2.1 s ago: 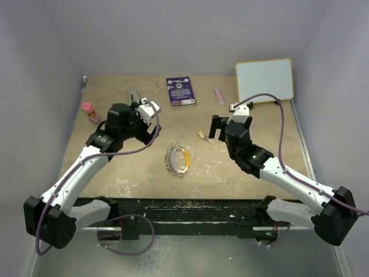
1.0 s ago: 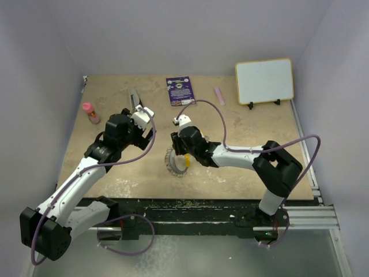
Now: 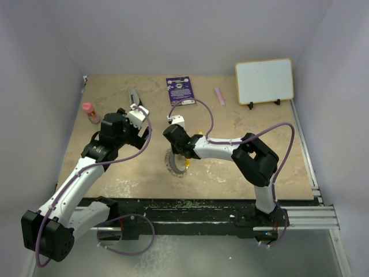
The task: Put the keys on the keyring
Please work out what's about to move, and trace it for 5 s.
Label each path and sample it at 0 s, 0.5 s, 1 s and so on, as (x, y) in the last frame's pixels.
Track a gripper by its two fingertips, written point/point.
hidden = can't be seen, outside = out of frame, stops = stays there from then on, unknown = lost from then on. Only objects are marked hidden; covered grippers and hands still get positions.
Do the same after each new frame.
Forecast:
large metal keyring with yellow grip: (178, 160) (178, 160) (178, 161) (179, 163) (179, 164) (180, 165) (180, 165) (181, 168) (181, 164) (179, 162) (178, 172)
robot's left gripper: (127, 123)/(145, 135) (128, 123)/(145, 135) (128, 123)/(145, 136) (128, 123)/(145, 136) (128, 124)/(145, 137) (128, 125)/(145, 137) (128, 125)/(145, 137) (129, 125)/(146, 138) (149, 125)/(161, 141) (164, 137)/(171, 153) (170, 150)/(170, 167)
robot's right gripper: (175, 146)/(179, 145) (172, 143)/(178, 142) (170, 145)/(175, 144) (177, 147)/(182, 146) (177, 144)/(179, 144) (175, 149)/(178, 148) (176, 150)/(178, 150) (177, 150)/(177, 150) (176, 153)/(176, 153) (176, 157)/(176, 157) (174, 162)/(174, 162)

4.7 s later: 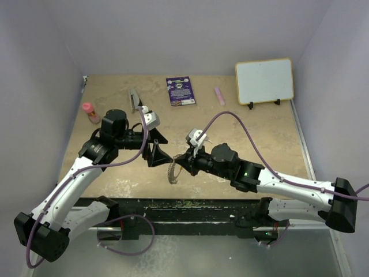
large metal keyring with yellow grip: (176, 169) (179, 173) (180, 178) (178, 182) (183, 186) (177, 181) (164, 184) (157, 190) stops
robot's left gripper: (168, 142)/(173, 159) (171, 154)/(169, 170) (170, 170)/(169, 176) (170, 173)/(169, 179) (170, 176)/(170, 177) (170, 175)/(170, 175) (165, 174)/(164, 174) (155, 156)/(156, 157) (134, 134)/(148, 153) (131, 131)/(146, 150) (131, 131)/(147, 150)
robot's right gripper: (175, 159)/(175, 159) (174, 165)/(174, 165) (169, 174)/(169, 174) (169, 176)/(169, 176) (167, 176)/(167, 176) (168, 172)/(169, 168) (190, 150)/(203, 139) (179, 169)/(188, 162) (162, 166)/(168, 162) (162, 173)/(166, 171) (160, 178)/(165, 175)

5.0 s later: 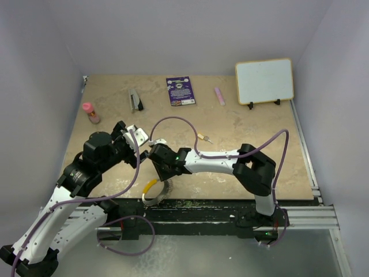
large metal keyring with yellow grip: (157, 190) (157, 190) (157, 190) (158, 190) (161, 190) (164, 177) (163, 169) (157, 174) (156, 175) stops
robot's left gripper: (131, 131)/(147, 150) (132, 132)/(147, 150) (131, 130)/(146, 149) (131, 130)/(146, 149) (137, 133)/(150, 153) (162, 134)/(168, 157) (168, 145)/(173, 166) (168, 153)/(169, 173) (169, 161)/(168, 172) (168, 164)/(168, 172) (168, 164)/(168, 173)
robot's right gripper: (161, 177)/(165, 175) (162, 179)/(166, 176) (162, 176)/(165, 174) (165, 177)/(166, 176) (168, 174)/(168, 174) (170, 160)/(170, 160) (167, 157)/(167, 157) (160, 159)/(160, 159) (160, 162)/(160, 162) (161, 164)/(161, 164) (159, 165)/(159, 165)

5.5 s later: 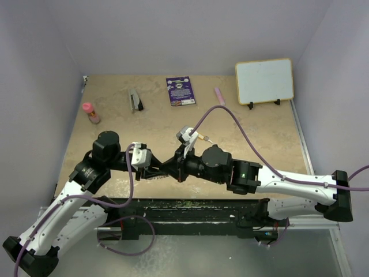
large metal keyring with yellow grip: (155, 173) (155, 174) (156, 174) (156, 175) (155, 176) (150, 166) (144, 155) stops
robot's left gripper: (168, 168)/(168, 173) (169, 169)/(169, 170) (169, 170)/(169, 172) (169, 170)/(169, 171) (166, 171)/(166, 172) (162, 165)/(162, 166) (157, 155)/(157, 156) stops
robot's right gripper: (160, 166)/(160, 166) (162, 166)/(162, 166) (162, 165)/(162, 165) (161, 165)/(166, 160) (180, 154)/(192, 146) (192, 148)/(201, 146) (203, 141)/(211, 139) (206, 134)/(210, 133) (206, 134)/(209, 133) (203, 135)/(206, 134) (204, 135)/(204, 135)

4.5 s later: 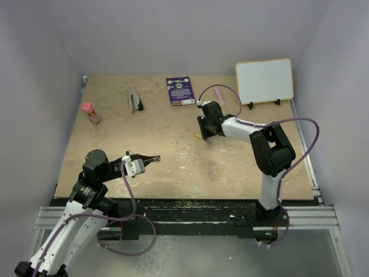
large metal keyring with yellow grip: (145, 158) (144, 157) (144, 157) (144, 157) (144, 157) (144, 157) (144, 156) (142, 153) (141, 152) (138, 153) (137, 153)
key with yellow tag: (203, 138) (204, 140) (205, 141) (205, 141) (204, 141) (205, 142) (204, 140) (198, 142) (181, 157) (164, 165) (152, 169)
robot's left gripper: (157, 157)/(157, 157) (157, 156)/(157, 157) (157, 156)/(157, 156) (156, 156)/(156, 156) (156, 155)/(156, 156) (156, 156)/(156, 157) (156, 156)/(156, 156) (155, 151)/(155, 151) (153, 152)/(153, 152) (150, 156)/(151, 156) (149, 156)/(149, 156)
robot's right gripper: (203, 135)/(206, 134) (205, 135)/(205, 135) (201, 130)/(202, 130) (203, 136)/(215, 133) (201, 139)/(211, 137) (208, 138)/(208, 138) (211, 134)/(211, 134) (201, 135)/(201, 135) (182, 151)/(182, 151) (159, 158)/(159, 158) (150, 166)/(150, 166)

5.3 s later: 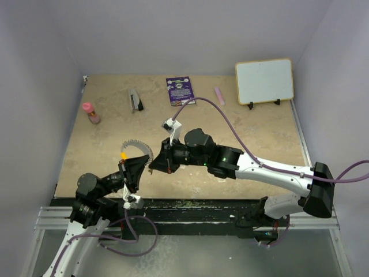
large metal keyring with yellow grip: (137, 153) (136, 150) (131, 145) (126, 139) (122, 134) (119, 134) (119, 135) stops
key with yellow tag: (150, 169) (146, 167) (140, 161) (133, 155) (127, 148) stops
robot's left gripper: (149, 156)/(149, 156) (148, 153)/(148, 153) (143, 146)/(143, 146) (138, 135)/(138, 136) (129, 129)/(129, 130) (123, 130)/(123, 130) stops
robot's right gripper: (150, 166)/(150, 166) (145, 164)/(145, 164) (141, 157)/(141, 157) (133, 147)/(133, 147) (126, 144)/(129, 144) (133, 137)/(137, 136) (132, 139)/(133, 139) (127, 139)/(128, 139) (126, 139)/(127, 139) (132, 144)/(134, 143) (130, 145)/(134, 142)

